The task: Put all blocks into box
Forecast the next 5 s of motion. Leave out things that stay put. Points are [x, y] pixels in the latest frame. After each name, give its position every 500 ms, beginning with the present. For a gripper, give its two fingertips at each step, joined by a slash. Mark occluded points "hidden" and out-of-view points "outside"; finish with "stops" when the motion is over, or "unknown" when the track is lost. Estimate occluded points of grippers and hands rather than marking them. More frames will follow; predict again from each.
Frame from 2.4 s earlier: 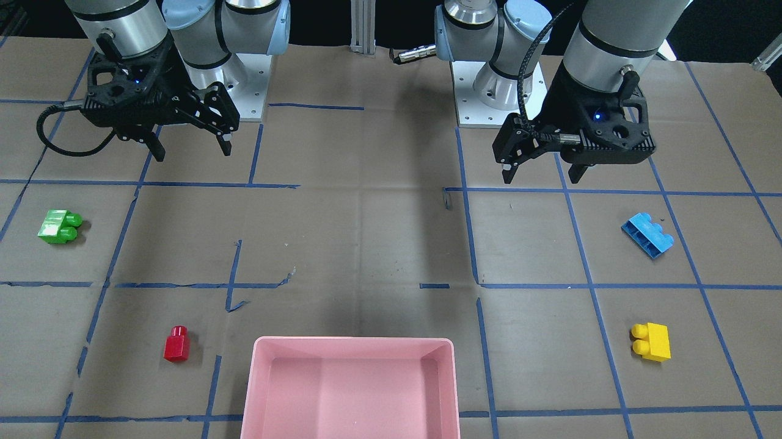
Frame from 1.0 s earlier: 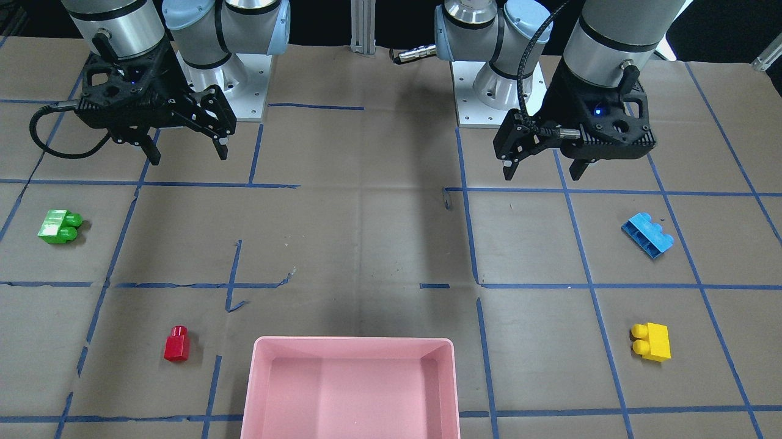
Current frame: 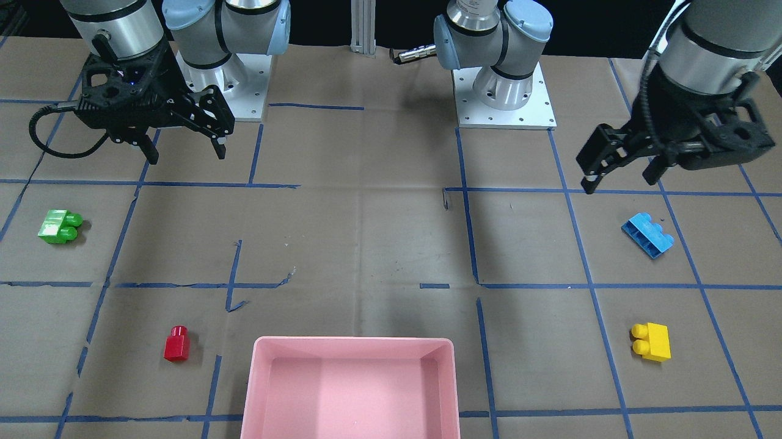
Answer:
green block: [60, 227] [60, 227] [60, 227] [60, 227] [60, 227] [60, 227] [60, 227] [60, 227] [58, 227] [34, 222] [77, 248]
robot's left gripper: [649, 183]/[592, 191] [759, 177]/[715, 194] [774, 175]/[740, 196] [730, 185]/[701, 205] [699, 194]/[673, 214] [675, 204]/[651, 223] [671, 222]/[646, 240] [666, 231]/[642, 249] [664, 230]/[639, 246] [663, 231]/[641, 245] [660, 235]/[643, 245]
robot's right gripper: [219, 158]/[157, 163] [153, 166]/[89, 171] [55, 181]/outside [33, 215]/outside [63, 226]/[17, 227] [78, 227]/[35, 228] [78, 228]/[36, 228] [77, 230]/[41, 230] [73, 230]/[46, 230] [56, 223]/[26, 223] [33, 236]/outside

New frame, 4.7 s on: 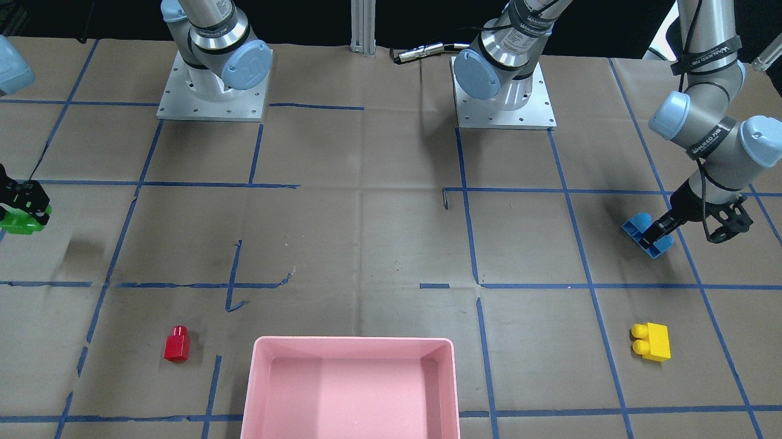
green block: [23, 220] [113, 267] [203, 314] [286, 362] [355, 411] [360, 419] [364, 426] stops
blue block: [648, 235] [669, 241] [690, 246] [714, 251] [743, 255] [677, 275] [607, 295] [540, 322] [480, 366] [420, 410] [400, 422]
robot's left gripper: [660, 233]/[642, 245] [661, 236]/[645, 246] [685, 247]/[667, 257] [737, 251]/[716, 261] [765, 260]/[735, 267] [690, 277]/[650, 276] [614, 283]/[572, 276] [557, 325]/[513, 317] [477, 388]/[434, 379] [428, 408]/[389, 401] [412, 416]/[374, 409]
robot's right gripper: [45, 223]/[13, 224] [45, 247]/[6, 250] [186, 290]/[149, 294] [322, 361]/[286, 368] [377, 397]/[333, 409] [356, 394]/[300, 409] [244, 367]/[184, 384] [189, 357]/[130, 367] [192, 350]/[138, 357] [204, 341]/[155, 347] [198, 343]/[165, 347]

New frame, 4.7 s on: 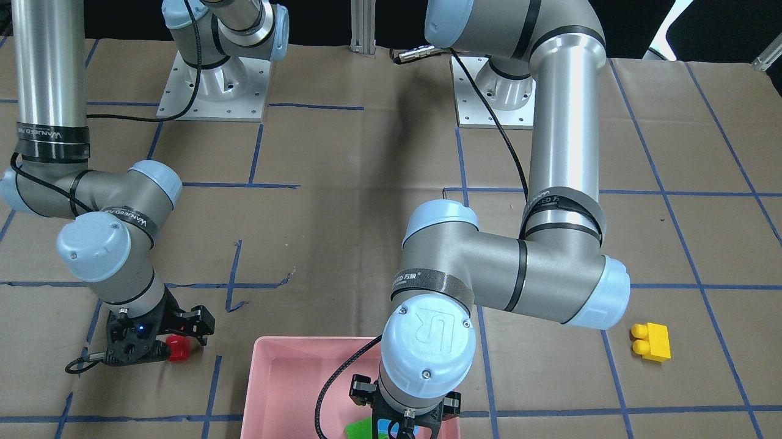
blue block: [396, 428] [404, 418] [411, 408] [417, 401] stops
red block: [177, 344] [166, 347] [154, 350] [166, 357] [226, 373] [287, 388] [311, 395] [314, 398] stops
robot's left gripper: [420, 412]/[382, 406] [417, 416]/[369, 407] [436, 386]/[370, 374] [536, 315]/[465, 309] [658, 290]/[596, 294] [751, 284]/[694, 283] [751, 307]/[698, 300] [717, 334]/[667, 326] [689, 348]/[642, 337] [674, 346]/[629, 334] [665, 346]/[625, 334]
robot's right gripper: [204, 341]/[157, 347] [193, 344]/[171, 347] [178, 347]/[158, 350] [173, 346]/[150, 349] [259, 341]/[237, 343] [325, 385]/[303, 386] [338, 388]/[290, 392] [336, 378]/[279, 384] [303, 308]/[240, 318] [275, 154]/[209, 163] [267, 132]/[211, 138]

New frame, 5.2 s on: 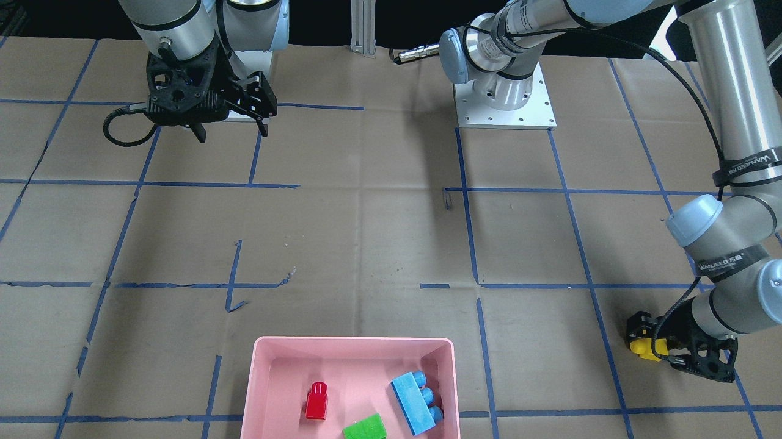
yellow block: [650, 344] [664, 347] [664, 355] [635, 369] [606, 384] hidden hidden hidden hidden hidden hidden
robot's left gripper: [663, 346]/[627, 336] [668, 348]/[639, 339] [699, 349]/[666, 341] [733, 355]/[693, 345] [621, 376]/[580, 373] [468, 395]/[427, 397] [429, 421]/[391, 423] [455, 420]/[394, 423] [517, 360]/[447, 360] [561, 245]/[492, 245] [546, 188]/[484, 185]
robot's right gripper: [263, 134]/[207, 139] [253, 125]/[194, 128] stops

